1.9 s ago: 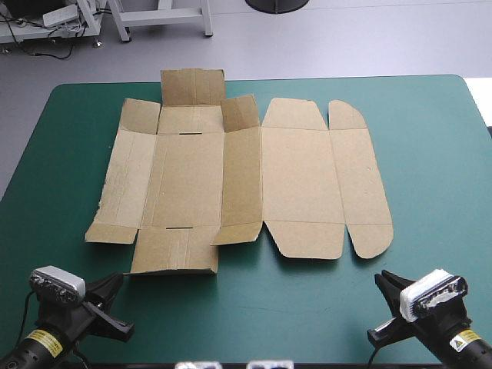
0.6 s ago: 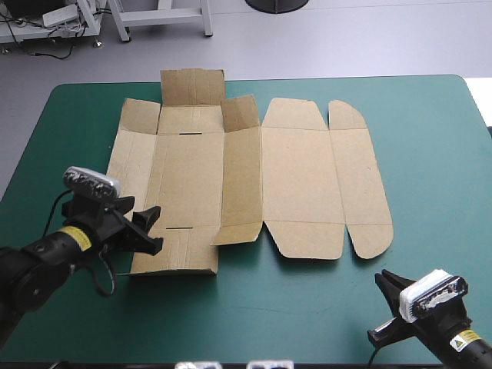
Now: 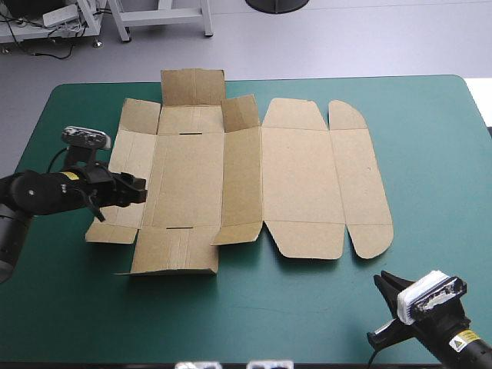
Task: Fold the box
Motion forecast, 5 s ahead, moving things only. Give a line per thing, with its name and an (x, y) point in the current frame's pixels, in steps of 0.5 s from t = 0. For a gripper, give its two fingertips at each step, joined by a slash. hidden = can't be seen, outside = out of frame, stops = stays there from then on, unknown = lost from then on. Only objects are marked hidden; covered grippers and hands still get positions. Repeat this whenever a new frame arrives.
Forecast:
brown cardboard box: (238, 175) (238, 175) (238, 175) (238, 175) (240, 175) (245, 174) (223, 126) (239, 165) (249, 235) (240, 256) (228, 249)
left gripper: (131, 178)/(145, 183) (122, 180)/(125, 187) (112, 182)/(104, 191) (123, 184)/(110, 192) (141, 187)/(132, 192) (145, 187)/(142, 190) (125, 120)/(123, 124) (159, 111)/(157, 116) (192, 146)/(189, 151) (199, 158)/(197, 163) (199, 149)/(197, 155)
right gripper: (374, 276)/(382, 271) (374, 276)/(382, 271) (374, 276)/(382, 271) (374, 276)/(382, 271) (374, 276)/(382, 271) (374, 276)/(382, 271) (378, 265)/(386, 260) (386, 234)/(393, 230) (385, 227)/(392, 223) (393, 210)/(402, 205) (392, 169)/(402, 164)

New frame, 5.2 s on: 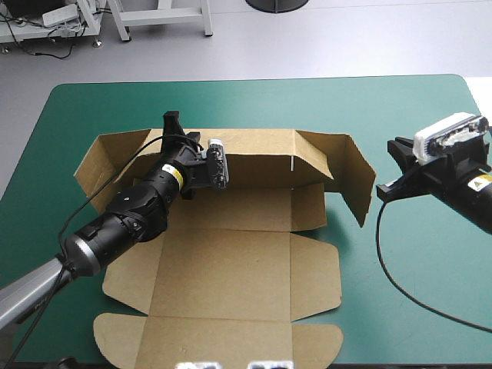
brown cardboard box: (223, 243) (237, 247) (234, 245) (233, 244) (227, 240) (221, 238) (220, 238) (219, 240) (219, 241) (220, 244) (227, 244)
left gripper: (198, 142)/(197, 148) (215, 148)/(214, 154) (211, 144)/(209, 149) (213, 144)/(211, 149) (208, 139)/(207, 144) (206, 135)/(204, 140) (208, 135)/(206, 141) (210, 138)/(209, 143) (213, 142)/(211, 147) (213, 144)/(212, 150) (219, 143)/(218, 149)
right gripper: (387, 144)/(397, 138) (371, 112)/(379, 107) (353, 109)/(358, 103) (337, 134)/(344, 129) (335, 146)/(341, 142) (334, 160)/(338, 153) (327, 174)/(331, 165) (318, 185)/(323, 176) (298, 193)/(313, 176) (291, 198)/(309, 182) (295, 194)/(315, 179)

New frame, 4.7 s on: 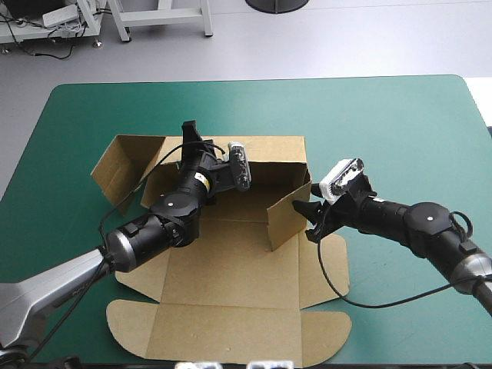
brown cardboard box: (220, 244) (230, 244) (245, 236) (253, 238) (257, 239) (257, 239) (257, 242) (256, 244) (255, 244) (251, 249) (262, 256)
left gripper: (213, 145)/(211, 151) (223, 142)/(221, 148) (233, 140)/(232, 145) (233, 142)/(232, 148) (232, 144)/(231, 149) (231, 143)/(230, 152) (239, 147)/(235, 163) (236, 148)/(231, 171) (163, 140)/(158, 161) (101, 135)/(84, 152) (83, 139)/(61, 151)
right gripper: (293, 204)/(311, 188) (296, 188)/(317, 174) (305, 181)/(326, 169) (305, 170)/(327, 160) (312, 162)/(328, 153) (319, 159)/(328, 152) (316, 160)/(325, 154) (313, 161)/(322, 155) (316, 167)/(325, 162) (322, 179)/(330, 173) (330, 182)/(338, 177)

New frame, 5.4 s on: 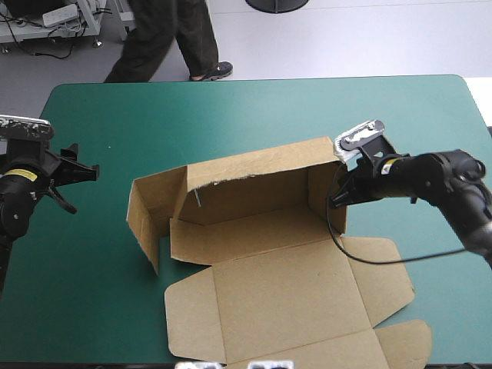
brown cardboard box: (274, 263) (269, 240) (268, 244) (267, 253) (277, 257) (299, 242) (297, 248) (288, 264) (288, 264) (285, 266) (290, 246)
left gripper: (76, 144)/(52, 153) (83, 142)/(58, 152) (86, 143)/(60, 148) (88, 143)/(61, 142) (92, 143)/(65, 142) (100, 144)/(73, 141) (102, 145)/(76, 141) stops
right gripper: (338, 183)/(345, 178) (305, 137)/(311, 133) (302, 143)/(313, 139) (305, 161)/(323, 157) (313, 181)/(323, 176) (344, 164)/(351, 160) (354, 182)/(362, 179) (342, 205)/(357, 202) (337, 196)/(360, 193) (334, 202)/(351, 197) (343, 180)/(354, 176)

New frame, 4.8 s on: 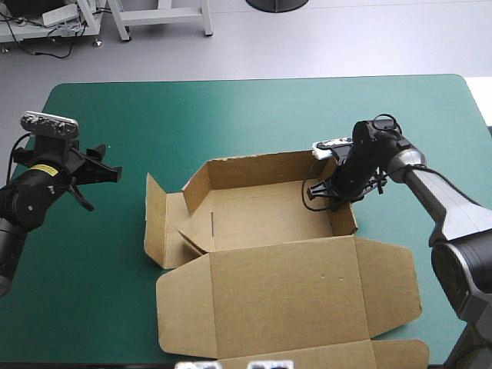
brown cardboard box: (283, 268) (297, 225) (305, 213) (289, 210) (285, 208) (280, 208) (275, 208) (270, 209) (262, 212) (255, 223) (254, 243)
left gripper: (104, 145)/(78, 141) (108, 141)/(82, 138) (130, 162)/(117, 159) (162, 153)/(160, 157) (177, 143)/(177, 147) (186, 139)/(186, 145) (196, 136)/(196, 142) (204, 142)/(197, 145) (198, 146)/(187, 148) (189, 155)/(180, 157) (190, 169)/(182, 171)
right gripper: (332, 208)/(344, 202) (354, 154)/(363, 151) (365, 135)/(373, 134) (347, 129)/(356, 127) (339, 127)/(347, 126) (333, 127)/(341, 125) (326, 126)/(335, 125) (322, 129)/(331, 128) (319, 134)/(328, 132) (317, 147)/(326, 146) (315, 167)/(323, 166)

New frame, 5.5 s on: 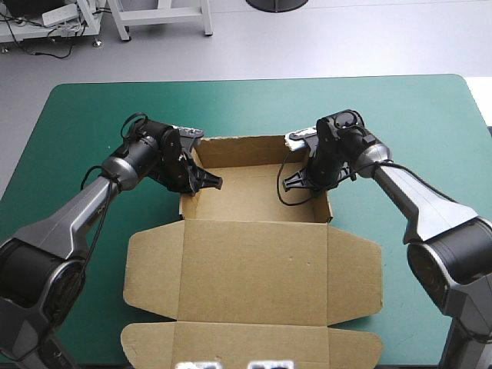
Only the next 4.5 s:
brown cardboard box: (253, 261) (251, 264) (251, 265) (251, 265) (251, 265) (251, 265) (251, 265) (253, 265) (302, 261) (355, 241)
left gripper: (191, 183)/(184, 184) (193, 194)/(184, 195) (201, 207)/(175, 201) (194, 160)/(177, 167) (143, 145)/(113, 151) (117, 217)/(85, 226) (110, 235)/(78, 242) (101, 235)/(70, 243) stops
right gripper: (313, 186)/(321, 184) (308, 194)/(320, 193) (303, 202)/(331, 195) (313, 180)/(340, 168) (337, 178)/(353, 162) (334, 211)/(347, 194) (309, 207)/(326, 192) (302, 195)/(319, 188) (334, 175)/(342, 172) (385, 147)/(393, 144)

